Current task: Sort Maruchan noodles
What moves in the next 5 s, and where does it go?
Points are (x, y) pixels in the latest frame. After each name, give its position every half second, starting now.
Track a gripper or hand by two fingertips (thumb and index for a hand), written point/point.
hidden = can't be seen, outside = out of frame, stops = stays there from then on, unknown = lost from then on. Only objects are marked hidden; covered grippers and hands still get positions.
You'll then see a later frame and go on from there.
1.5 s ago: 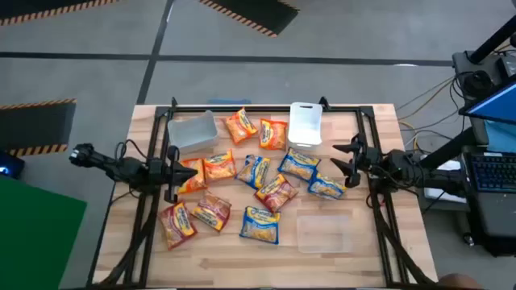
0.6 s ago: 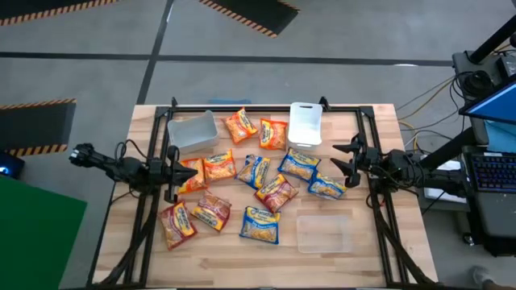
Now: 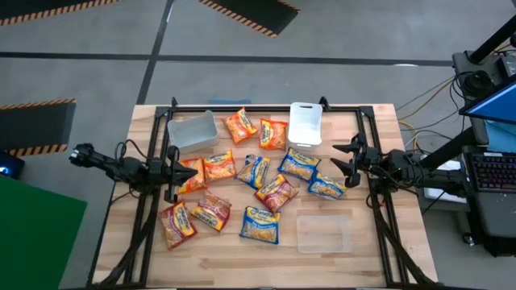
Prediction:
robot's left gripper: (198, 172)/(198, 172) (198, 172)/(198, 172) (198, 172)/(198, 172) (198, 172)/(198, 172) (198, 172)/(198, 172) (198, 172)/(198, 172) (189, 164)/(189, 164) (180, 157)/(180, 157) (210, 151)/(210, 151) (235, 158)/(235, 158) (250, 159)/(250, 159)
robot's right gripper: (327, 160)/(328, 149) (327, 160)/(328, 149) (327, 160)/(328, 149) (327, 160)/(328, 149) (327, 160)/(328, 149) (329, 154)/(330, 145) (330, 150)/(332, 142) (335, 139)/(338, 133) (351, 125)/(355, 118) (356, 117)/(362, 112) (354, 120)/(360, 114)

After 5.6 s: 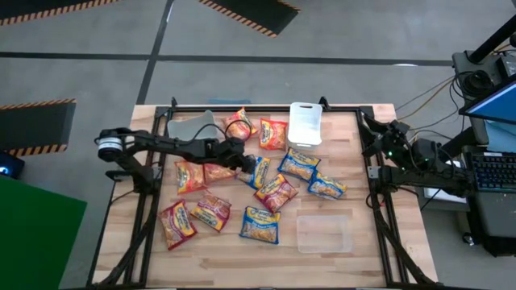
blue noodle packet: (253, 172) (253, 172) (256, 169) (271, 154) (294, 125) (306, 110) (308, 106) (308, 107) (306, 111) (304, 114) (303, 115)
human hand: outside outside outside outside (261, 288)/(272, 288) (273, 288)/(287, 282) (281, 282)/(295, 271) (281, 280)/(294, 266) (280, 281)/(293, 266) (279, 282)/(293, 266) outside
robot's left gripper: (247, 164)/(253, 166) (244, 165)/(252, 168) (251, 167)/(251, 167) (272, 153)/(272, 153) (294, 120)/(294, 120) (302, 109)/(302, 109) (309, 106)/(309, 106) (305, 105)/(305, 105) (303, 107)/(303, 108) (301, 104)/(300, 112) (277, 131)/(276, 137)
robot's right gripper: (351, 124)/(357, 119) (350, 124)/(357, 119) (351, 124)/(357, 119) (351, 124)/(357, 119) (351, 124)/(357, 119) (351, 124)/(357, 119) (351, 124)/(358, 118) (350, 124)/(357, 119) (350, 124)/(357, 119) (350, 124)/(357, 119) (340, 137)/(344, 130)

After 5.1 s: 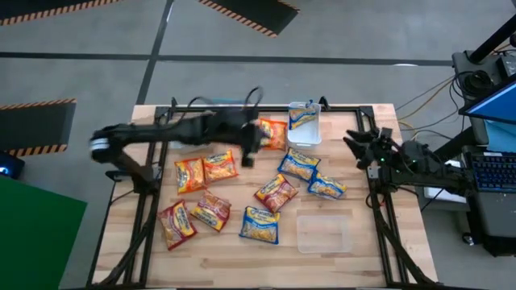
dark red noodle packet: (276, 193) (276, 193) (276, 193) (276, 193) (276, 193) (276, 193) (276, 193) (275, 193) (275, 193) (277, 190) (283, 184)
robot's left gripper: (271, 140)/(271, 145) (245, 162)/(245, 167) (239, 157)/(240, 162) (243, 169)/(243, 173) (259, 188)/(258, 192) (264, 195)/(263, 198) (262, 196)/(262, 198) (262, 194)/(261, 197) (262, 194)/(261, 196) (256, 188)/(255, 190) (248, 167)/(248, 170)
robot's right gripper: (336, 141)/(339, 135) (319, 153)/(318, 149) (299, 155)/(302, 152) (289, 184)/(296, 182) (284, 189)/(291, 185) (285, 190)/(293, 185) (284, 187)/(291, 181) (276, 188)/(283, 183) (275, 189)/(278, 186) (276, 185)/(276, 185) (278, 175)/(278, 175)

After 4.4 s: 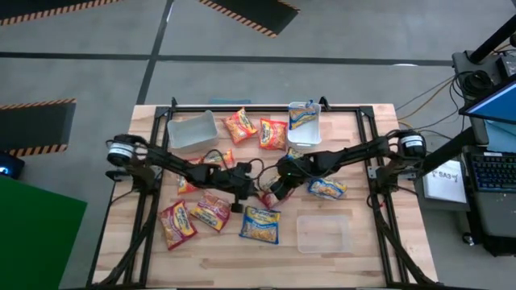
dark red noodle packet: (276, 192) (282, 185) (294, 189) (328, 224) (339, 229) (334, 232) (329, 233) stops
robot's left gripper: (258, 191)/(257, 193) (249, 171)/(249, 173) (242, 163)/(242, 166) (242, 165)/(242, 168) (242, 165)/(242, 168) (243, 166)/(243, 169) (243, 166)/(243, 169) (243, 166)/(243, 169) (243, 166)/(243, 169) (242, 167)/(242, 169) (240, 160)/(241, 162)
robot's right gripper: (276, 186)/(276, 186) (276, 178)/(276, 178) (292, 182)/(292, 182) (337, 218)/(337, 218) (342, 222)/(342, 222) (339, 225)/(339, 225) (336, 227)/(340, 223) (316, 201)/(319, 198) (292, 180)/(292, 179) (283, 156)/(283, 155) (297, 152)/(297, 151)

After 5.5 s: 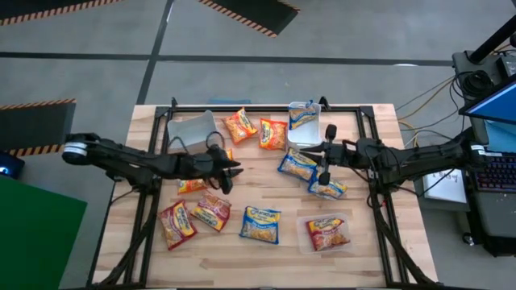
orange noodle packet: (219, 167) (219, 167) (219, 167) (219, 167) (220, 167) (222, 154) (217, 141) (207, 130) (206, 127) (209, 130) (210, 129)
robot's left gripper: (241, 164)/(243, 169) (233, 170)/(235, 178) (231, 166)/(233, 175) (231, 169)/(232, 176) (232, 175)/(232, 175) (234, 153)/(234, 153) (205, 112)/(205, 112) (201, 109)/(201, 109) (207, 117)/(207, 117) (208, 117)/(208, 117) (204, 113)/(207, 115)

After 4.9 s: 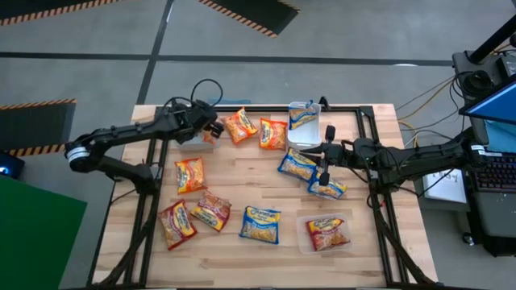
robot's left gripper: (205, 114)/(207, 116) (197, 117)/(200, 118) (210, 116)/(212, 118) (206, 116)/(209, 117) (222, 123)/(224, 125) (230, 159)/(230, 162) (223, 157)/(224, 160) (215, 152)/(215, 155) stops
robot's right gripper: (300, 152)/(300, 152) (300, 153)/(300, 152) (300, 153)/(300, 152) (300, 152)/(300, 152) (300, 150)/(300, 149) (287, 157)/(287, 156) (270, 142)/(270, 141) (249, 123)/(249, 122) (243, 124)/(244, 123) (245, 127)/(245, 126) (244, 136)/(244, 136)

